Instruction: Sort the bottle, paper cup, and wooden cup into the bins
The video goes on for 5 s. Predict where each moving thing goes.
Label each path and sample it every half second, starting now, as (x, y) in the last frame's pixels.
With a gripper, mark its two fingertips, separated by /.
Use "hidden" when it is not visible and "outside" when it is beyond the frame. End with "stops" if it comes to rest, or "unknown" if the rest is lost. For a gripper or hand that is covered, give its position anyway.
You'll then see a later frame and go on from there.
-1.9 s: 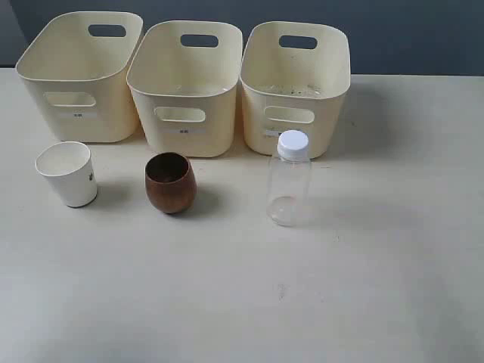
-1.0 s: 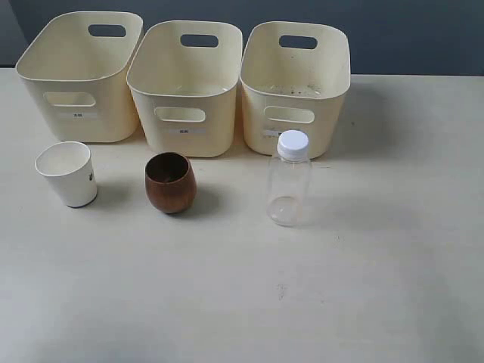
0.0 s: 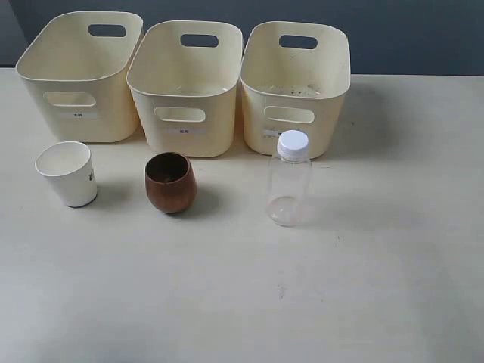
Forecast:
robot's right gripper: outside outside outside (339, 33)/(339, 33) (280, 81)/(312, 60) (263, 123)/(308, 97) (262, 142)/(304, 117) (269, 152)/(310, 127) (270, 153)/(310, 128) (278, 153)/(304, 137) (279, 154)/(303, 137)

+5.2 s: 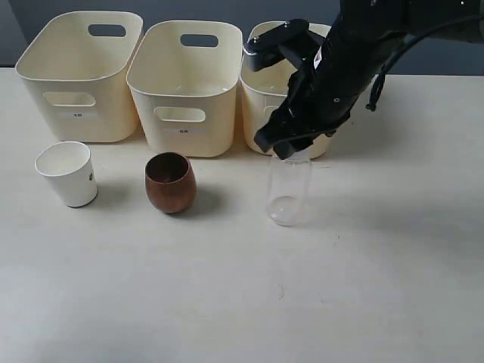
clear plastic bottle with white cap: (289, 178) (293, 116) (296, 54) (296, 42) (293, 63) (291, 78) (290, 87) stops
robot's right gripper: (280, 154)/(304, 137) (291, 113)/(317, 93) (296, 21)/outside (296, 2)/outside (294, 40)/(318, 25) (286, 64)/(308, 52) (282, 68)/(303, 57) (280, 67)/(302, 56) (272, 59)/(300, 47) (264, 34)/(293, 23) (180, 61)/(204, 39)

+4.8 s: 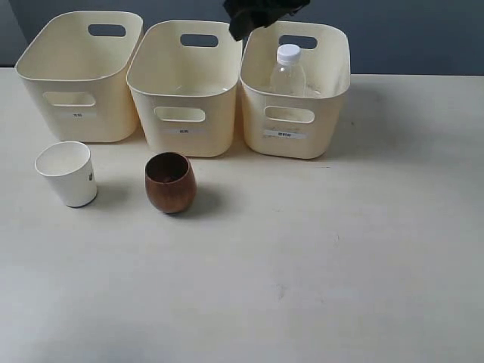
white paper cup: (67, 174) (67, 174) (67, 174) (69, 174) (71, 173) (67, 111) (87, 30) (144, 45) (170, 94) (168, 100) (167, 104)
robot's right gripper: (227, 38)/(255, 24) (116, 90)/(134, 60) (66, 170)/(67, 132) (67, 182)/(65, 149) (73, 185)/(71, 152) (70, 161)/(70, 160) (68, 27)/(68, 26) (163, 32)/(163, 31) (172, 91)/(172, 91) (170, 94)/(176, 82) (168, 89)/(175, 77)

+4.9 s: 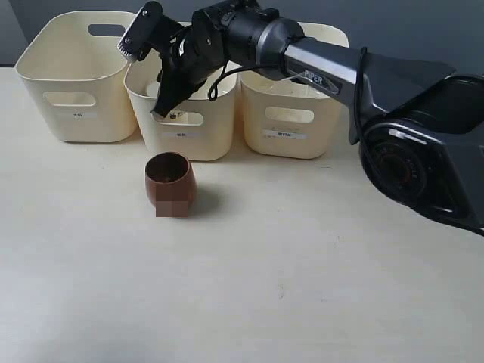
brown wooden cup: (170, 182) (170, 182) (170, 182) (170, 182) (111, 96) (51, 9) (82, 17) (88, 32) (95, 48) (99, 57) (101, 60)
robot's right gripper: (168, 90)/(175, 78) (136, 34)/(143, 18) (155, 179)/(160, 156) (161, 194)/(164, 178) (100, 134)/(101, 129) (43, 19)/(45, 13) (77, 30)/(80, 25) (90, 59)/(92, 55) (90, 62)/(92, 58) (87, 65)/(95, 52) (79, 51)/(88, 38)

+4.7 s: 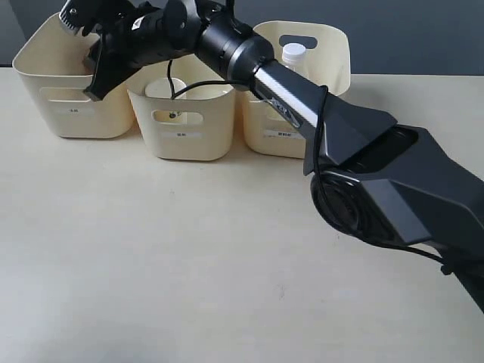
robot's right gripper: (86, 65)/(95, 51) (71, 35)/(76, 28) outside outside outside outside outside outside outside outside outside

